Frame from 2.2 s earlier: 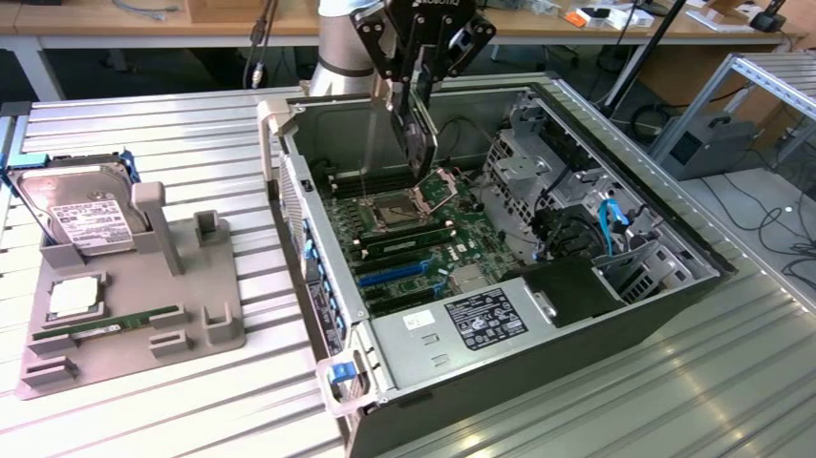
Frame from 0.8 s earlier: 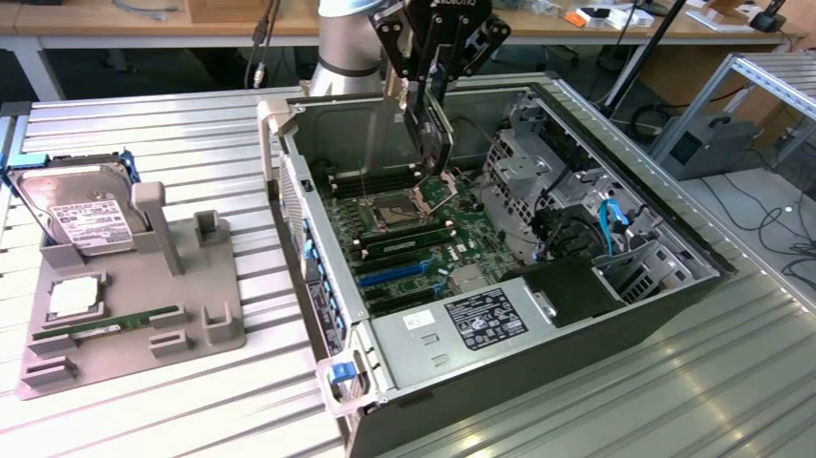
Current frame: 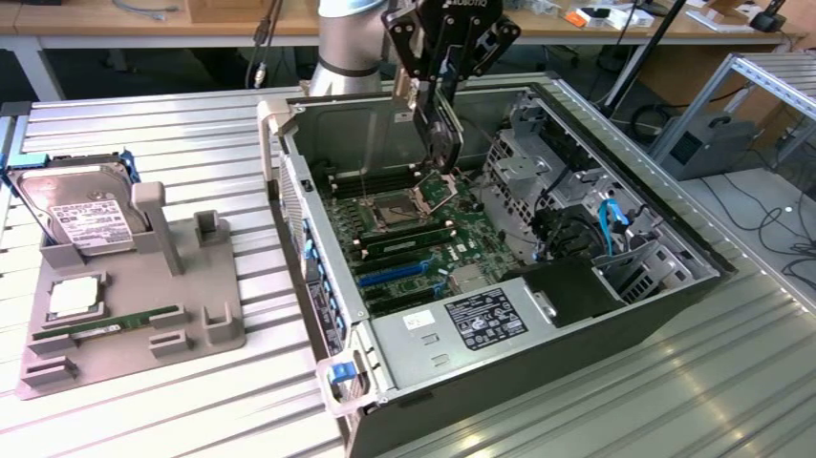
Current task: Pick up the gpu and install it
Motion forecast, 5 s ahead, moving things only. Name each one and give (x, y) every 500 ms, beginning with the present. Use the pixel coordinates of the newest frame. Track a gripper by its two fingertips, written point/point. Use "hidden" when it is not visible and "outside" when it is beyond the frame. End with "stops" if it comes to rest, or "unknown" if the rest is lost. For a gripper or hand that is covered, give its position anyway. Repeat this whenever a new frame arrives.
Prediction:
graphics card: (432, 118) (434, 120) (436, 122) (439, 125) (441, 127) (445, 129) (448, 130) (450, 131) (453, 132) (456, 133) (461, 134)
gripper: (443, 107)/(428, 108) (444, 110)/(429, 111) (446, 112)/(432, 113) (450, 114)/(436, 115) (452, 116)/(438, 117) (456, 118)/(441, 119) (458, 119)/(444, 120) (462, 120)/(448, 121) (464, 121)/(450, 122) (469, 122)/(455, 123) (473, 124)/(459, 125)

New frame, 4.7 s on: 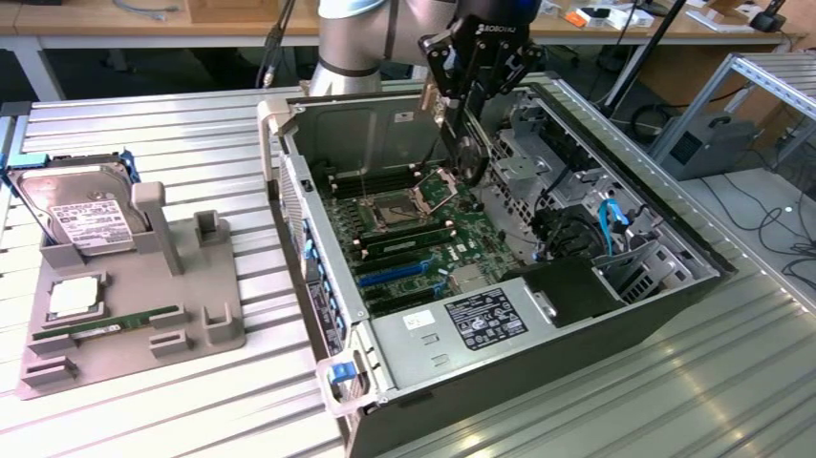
graphics card: (458, 134) (462, 134) (466, 135) (469, 136) (471, 136) (473, 138) (474, 139) (473, 143) stops
gripper: (470, 123)/(456, 124) (475, 124)/(461, 125) (478, 125)/(464, 126) (481, 127)/(468, 128) (484, 128)/(471, 129) (487, 129)/(474, 130) (487, 131)/(474, 132) (485, 135)/(473, 136) stops

